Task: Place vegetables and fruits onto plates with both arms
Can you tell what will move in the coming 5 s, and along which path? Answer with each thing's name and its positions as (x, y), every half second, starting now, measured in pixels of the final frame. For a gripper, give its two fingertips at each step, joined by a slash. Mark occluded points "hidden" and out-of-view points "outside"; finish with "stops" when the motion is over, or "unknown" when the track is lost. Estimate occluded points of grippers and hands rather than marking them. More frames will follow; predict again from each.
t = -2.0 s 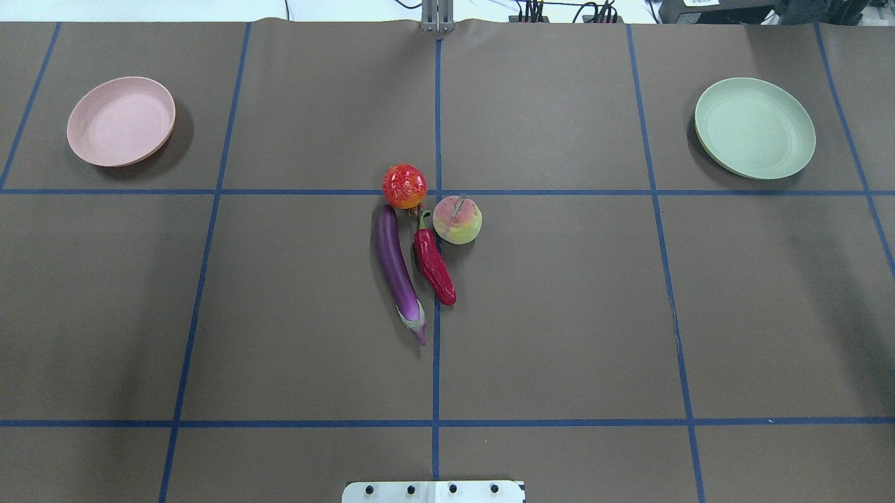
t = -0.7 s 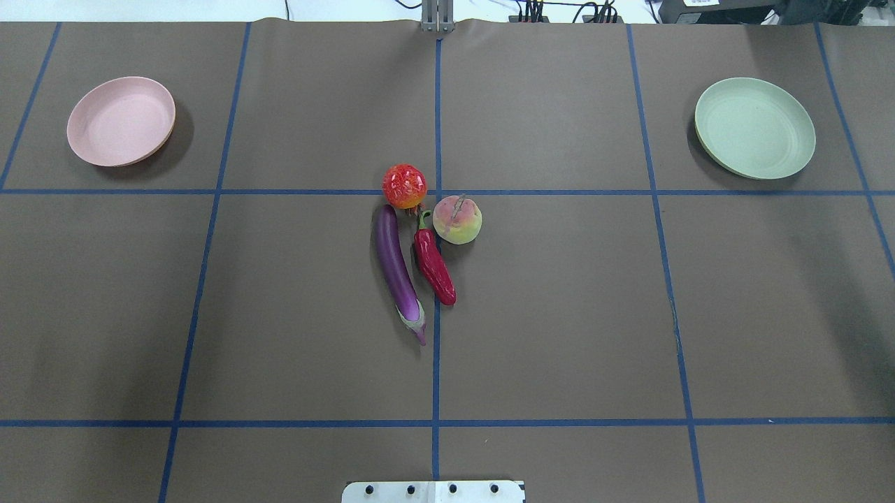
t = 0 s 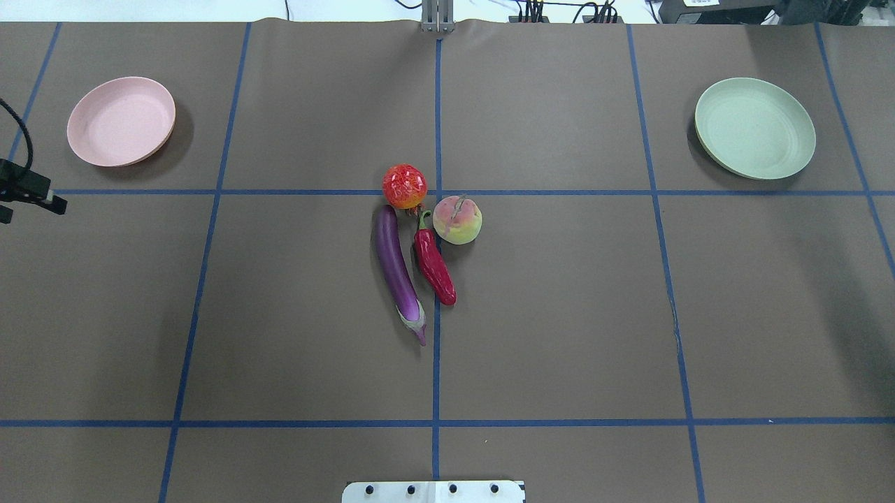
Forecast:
purple eggplant: (399, 272) (399, 272) (399, 272) (399, 272) (399, 272) (399, 272) (399, 272) (398, 272) (394, 271) (359, 258) (231, 210)
robot's left gripper: (15, 219)/(65, 211) (195, 247)/(246, 237) (305, 258)/(361, 250) (357, 278)/(411, 272) (376, 279)/(425, 272) (376, 282)/(420, 276) (375, 285)/(419, 278) (374, 285)/(416, 279) (387, 285)/(408, 281) (355, 274)/(375, 269) (222, 216)/(243, 212)
robot's right gripper: outside outside outside outside outside outside (894, 204)/outside (893, 204)/outside (892, 205)/outside (891, 204)/outside (881, 203)/outside

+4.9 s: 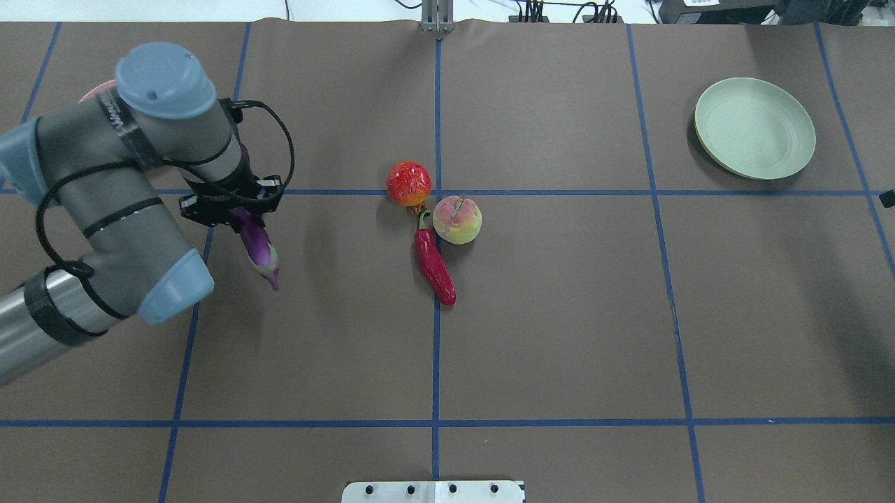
purple eggplant: (242, 219) (157, 144) (101, 94) (110, 105) (109, 112) stops
robot's left gripper: (240, 227)/(261, 222) (116, 132)/(137, 127) (88, 95)/(108, 91) (102, 110)/(122, 105) (90, 118)/(137, 107) (116, 112)/(166, 92) (146, 122)/(196, 98) (190, 149)/(240, 127) (202, 158)/(252, 137) (206, 162)/(257, 143) (204, 164)/(255, 144)
robot's right gripper: (882, 203)/outside (875, 202)/outside (869, 202)/outside (865, 198)/outside (859, 187)/outside (795, 157)/(842, 156) (654, 163)/(706, 172) (532, 202)/(584, 218) (470, 207)/(520, 226) (450, 208)/(498, 226) (440, 211)/(487, 230)

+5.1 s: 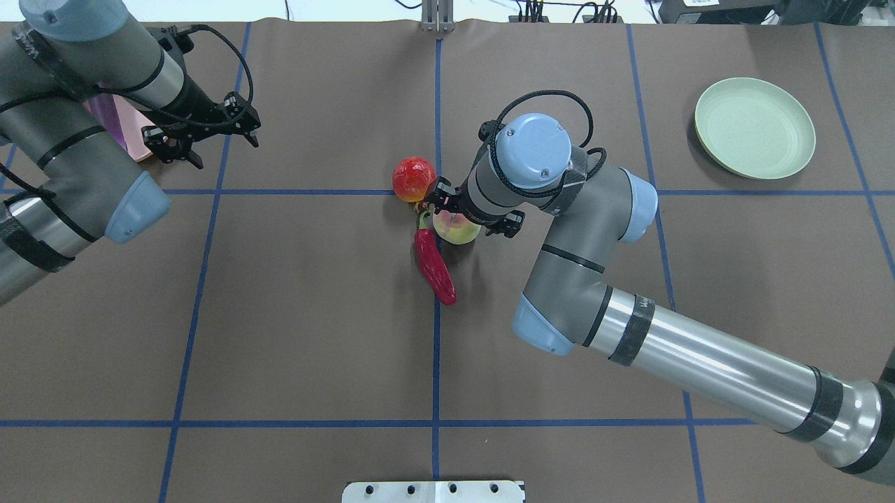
red chili pepper: (434, 263) (434, 263) (434, 263) (434, 263) (434, 263) (434, 263) (434, 263) (434, 263) (434, 261) (434, 250) (392, 213)
yellow-pink peach: (457, 219) (457, 219) (457, 219) (493, 168) (615, 95) (727, 74) (775, 101) (787, 119) (794, 131) (793, 136) (793, 138)
robot's left gripper: (204, 164)/(255, 145) (203, 166)/(254, 147) (203, 166)/(254, 147) (226, 173)/(276, 153) (310, 213)/(359, 190) (374, 253)/(424, 231) (402, 264)/(450, 244) (405, 268)/(452, 250) (411, 266)/(453, 250) (422, 261)/(440, 254) (399, 233)/(417, 227)
robot's right gripper: (439, 211)/(485, 231) (434, 215)/(479, 235) (437, 216)/(478, 235) (470, 166)/(509, 187) (598, 85)/(639, 101) (711, 73)/(754, 80) (755, 106)/(799, 110) (768, 125)/(812, 127) (772, 133)/(816, 135) (762, 125)/(814, 126) (721, 109)/(771, 113)

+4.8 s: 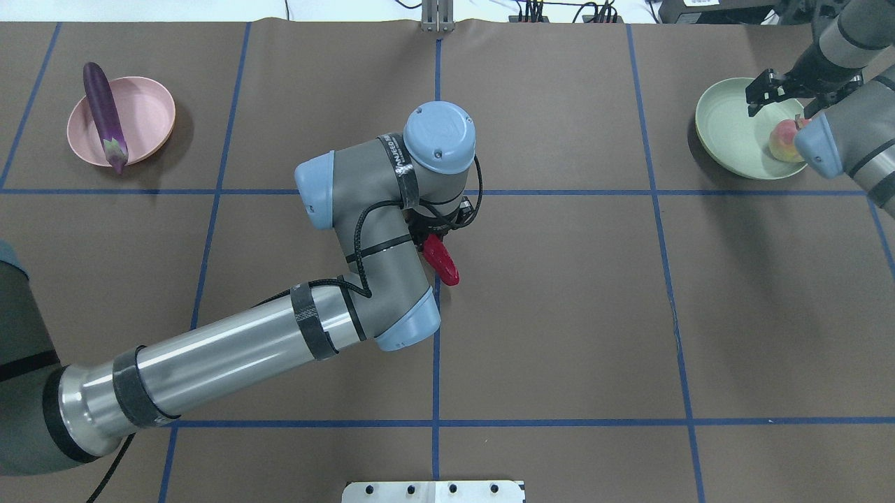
red chili pepper: (435, 245) (343, 177) (251, 109) (175, 68) (154, 83) (136, 100) (136, 108) stops
robot's left gripper: (418, 247)/(435, 240) (350, 213)/(369, 207) (238, 114)/(255, 106) (164, 75)/(179, 66) (136, 74)/(152, 66) (116, 94)/(135, 87) (102, 96)/(150, 78) (107, 99)/(155, 78) stops
robot's right gripper: (747, 114)/(799, 116) (673, 106)/(723, 115) (571, 126)/(620, 143) (507, 163)/(556, 183) (467, 191)/(516, 212) (442, 214)/(492, 235) (408, 222)/(457, 246) (382, 205)/(424, 238) (366, 189)/(398, 230) (372, 176)/(398, 219) (377, 178)/(401, 220)

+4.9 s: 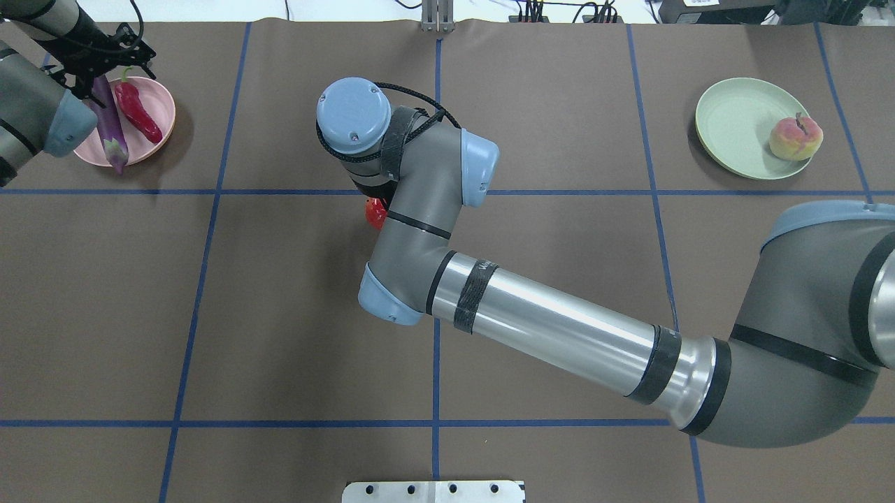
red pomegranate: (387, 210) (387, 208) (387, 206) (418, 188) (528, 127) (640, 80) (709, 94) (731, 114) stops
robot's left gripper: (105, 104)/(151, 78) (108, 104)/(153, 77) (110, 102)/(156, 75) (112, 101)/(157, 74) (121, 99)/(167, 72) (125, 124)/(172, 97) (123, 144)/(171, 116) (125, 151)/(173, 125) (124, 152)/(173, 126) (43, 180)/(99, 170) outside
robot's right gripper: (376, 177)/(400, 219) (377, 185)/(401, 226) (379, 192)/(402, 232) (385, 175)/(407, 209) (489, 100)/(520, 129) (629, 70)/(669, 87) (700, 91)/(741, 101) (711, 108)/(754, 117) (726, 106)/(777, 115) (789, 130)/(843, 134) (861, 185)/outside

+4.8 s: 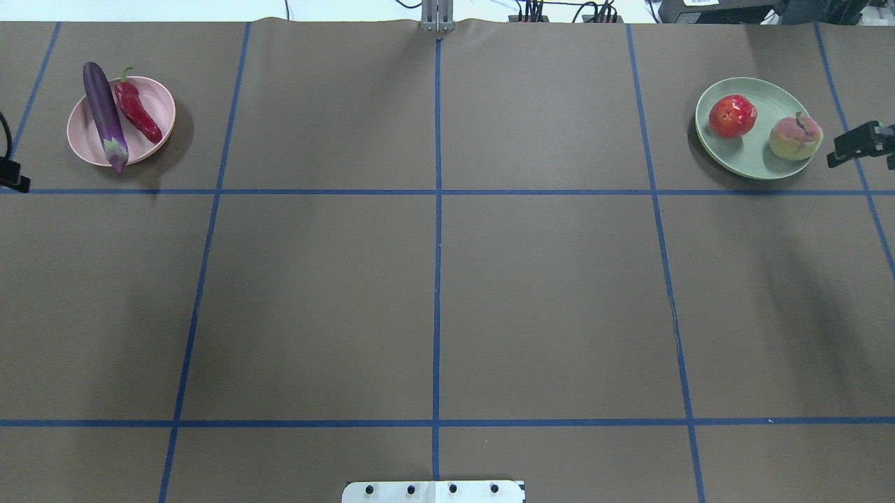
robot's left gripper: outside/(32, 186) outside outside outside outside outside outside outside outside stops
robot's right gripper: (827, 161)/(881, 163) (891, 202)/outside outside outside outside outside outside outside outside outside outside

